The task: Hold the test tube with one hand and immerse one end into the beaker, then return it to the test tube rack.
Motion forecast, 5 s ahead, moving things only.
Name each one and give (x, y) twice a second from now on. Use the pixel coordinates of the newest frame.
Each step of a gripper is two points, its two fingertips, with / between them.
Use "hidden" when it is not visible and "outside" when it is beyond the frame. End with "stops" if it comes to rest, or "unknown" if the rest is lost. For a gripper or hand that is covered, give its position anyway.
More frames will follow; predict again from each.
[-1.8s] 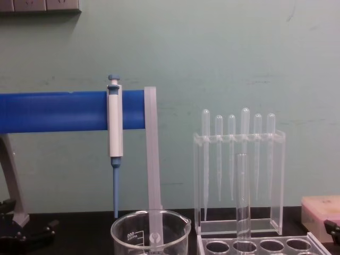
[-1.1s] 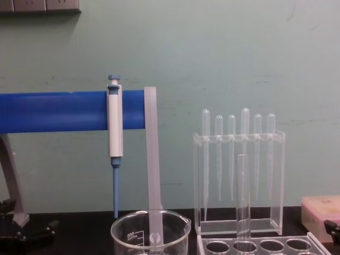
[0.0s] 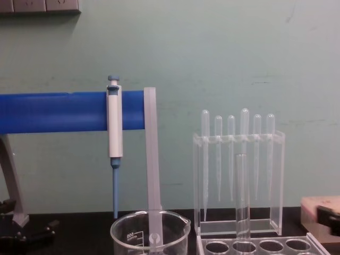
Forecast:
glass test tube: (243, 224) (243, 224) (243, 224) (244, 220) (246, 203) (249, 179) (251, 149) (251, 146) stops
robot's right gripper: (316, 213)/outside (237, 197)/(271, 192) (218, 186)/(251, 185) (219, 184)/(241, 183) (229, 179)/(237, 179) (234, 133)/(243, 132) (234, 108)/(242, 106) stops

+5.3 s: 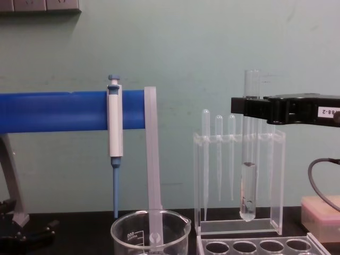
glass test tube: (250, 146) (250, 146) (250, 146) (250, 146) (245, 145) (219, 147) (191, 173) (162, 200) (154, 222) (155, 232) (155, 234)
robot's right gripper: (234, 106)/(242, 104) (234, 106)/(242, 104) (234, 106)/(242, 104) (234, 106)/(242, 104) (234, 106)/(242, 104) (191, 94)/(199, 93) (132, 95)/(142, 93) (130, 154)/(139, 150) (137, 184)/(147, 179) (140, 197)/(149, 192) (140, 196)/(149, 191)

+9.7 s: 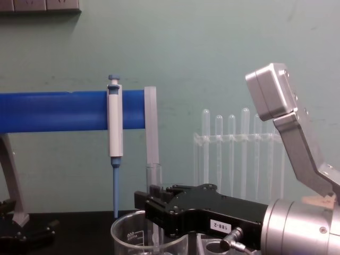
glass test tube: (155, 234) (155, 234) (155, 234) (155, 234) (155, 234) (155, 234) (155, 234) (155, 234) (155, 233) (155, 193) (169, 138)
robot's right gripper: (140, 197)/(149, 192) (140, 197)/(149, 192) (140, 197)/(149, 192) (140, 197)/(149, 192) (140, 197)/(149, 192) (140, 197)/(149, 192) (140, 197)/(149, 192) (140, 197)/(149, 192) (140, 197)/(149, 192) (136, 158)/(146, 154) (154, 83)/(164, 81)

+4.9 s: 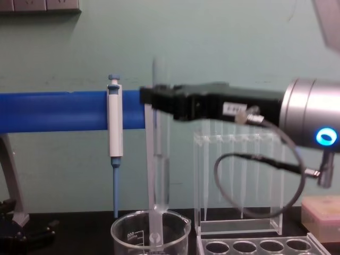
glass test tube: (161, 135) (200, 146) (239, 156) (248, 172) (249, 188) (250, 206) (249, 224) (246, 231) (239, 233) stops
robot's right gripper: (146, 93)/(156, 90) (210, 85)/(219, 83) (230, 116)/(239, 113) (232, 133)/(241, 130) (231, 148)/(240, 145) (232, 167)/(241, 163) (233, 187)/(242, 183) (237, 177)/(262, 169) (316, 174)/outside (337, 210)/outside (336, 206)/outside

